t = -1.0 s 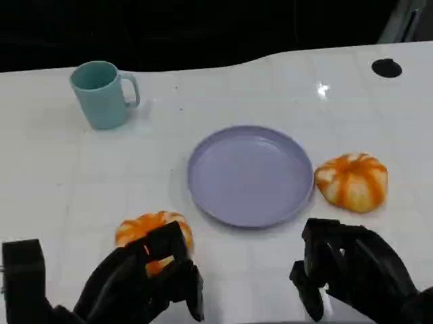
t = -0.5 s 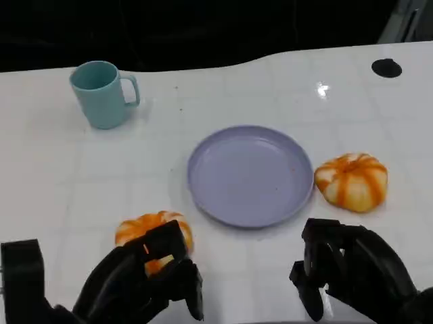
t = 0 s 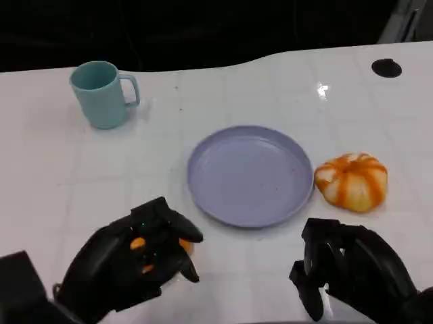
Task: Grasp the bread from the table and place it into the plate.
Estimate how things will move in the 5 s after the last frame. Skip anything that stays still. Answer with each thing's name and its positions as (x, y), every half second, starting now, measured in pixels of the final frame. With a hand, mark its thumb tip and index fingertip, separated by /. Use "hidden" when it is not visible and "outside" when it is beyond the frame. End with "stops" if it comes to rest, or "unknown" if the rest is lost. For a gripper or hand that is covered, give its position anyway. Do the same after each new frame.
orange striped bread bun: (154, 244) (154, 244) (154, 244) (154, 243) (155, 241) (156, 239) (155, 226) (152, 192) (187, 159) (226, 163) (233, 173)
hand on the left: (198, 281)/(202, 239) (178, 278)/(199, 200) (156, 279)/(182, 198) (155, 275)/(178, 206) (154, 271)/(173, 214) (152, 265)/(169, 219) (148, 250)/(167, 207) (147, 215)/(163, 172) (181, 186)/(197, 138) (216, 186)/(237, 142) (225, 186)/(252, 134)

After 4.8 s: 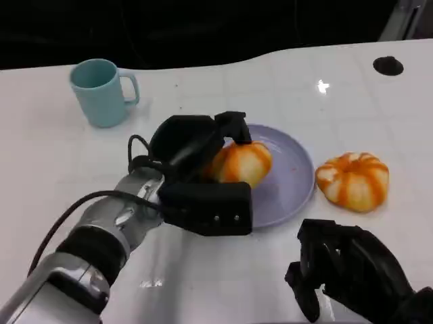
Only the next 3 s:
orange striped bread bun: (236, 167) (229, 184) stops
hand on the left: (223, 187)/(248, 143) (227, 186)/(256, 119) (239, 184)/(254, 117) (220, 196)/(225, 178) (206, 261)/(204, 224) (195, 315)/(188, 263) (197, 321)/(188, 269)

